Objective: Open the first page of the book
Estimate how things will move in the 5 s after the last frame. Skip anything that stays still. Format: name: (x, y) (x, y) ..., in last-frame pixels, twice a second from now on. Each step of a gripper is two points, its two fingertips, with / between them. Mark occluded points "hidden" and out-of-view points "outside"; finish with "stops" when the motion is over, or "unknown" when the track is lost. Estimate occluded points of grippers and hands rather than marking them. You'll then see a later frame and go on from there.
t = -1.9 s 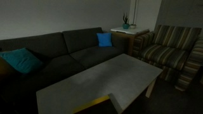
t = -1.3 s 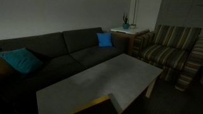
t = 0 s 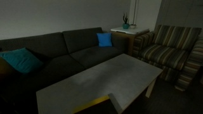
black two-finger gripper: outside outside (25, 17)/(37, 23) (27, 16)/(38, 22) (27, 16)/(38, 22) (31, 18)/(44, 24) (36, 29)/(51, 37) (39, 39)/(55, 50) (40, 42)/(56, 54) (41, 46)/(56, 58) (41, 46)/(56, 59)

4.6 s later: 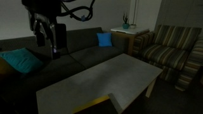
black two-finger gripper: (41, 46)/(56, 59) (41, 46)/(56, 59) (41, 46)/(56, 59) (41, 46)/(56, 59) (41, 46)/(56, 59) (41, 46)/(56, 59) (41, 46)/(56, 59) (41, 46)/(56, 59) (42, 46)/(57, 58) (46, 51)/(61, 62) (56, 67)/(71, 80)

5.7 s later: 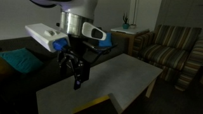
black two-finger gripper: (63, 75)/(77, 89) (65, 72)/(79, 86) (73, 73)/(86, 86) (78, 85)/(90, 100) (80, 95)/(94, 109) (82, 102)/(97, 113) (84, 103)/(99, 113) (88, 106)/(102, 113) (90, 110)/(103, 113) (92, 113)/(105, 113) (94, 113)/(106, 113)

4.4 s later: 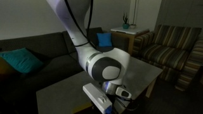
black book with yellow spine: (97, 108) (97, 108) (98, 108) (98, 108) (99, 109) (101, 109) stops
black two-finger gripper: (92, 113)/(105, 113) (93, 113)/(106, 113) (95, 113)/(107, 113) (100, 113)/(112, 113) (105, 113)/(117, 113) (111, 113)/(123, 113) (113, 113)/(125, 113) (111, 113)/(122, 113) (108, 113)/(117, 113) (105, 113)/(112, 113) (105, 112)/(110, 113)

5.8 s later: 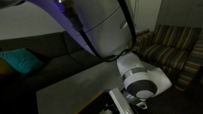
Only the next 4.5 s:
black book with yellow spine: (99, 106) (96, 105) (94, 104) (92, 102) (88, 101) stops
black two-finger gripper: (104, 110)/(106, 111) (99, 103)/(100, 105) (93, 96)/(94, 98) (87, 90)/(88, 91) (80, 87)/(81, 88) (77, 90)/(79, 91) (81, 96)/(83, 97) (89, 92)/(92, 93) (97, 89)/(101, 90) (101, 87)/(106, 88)

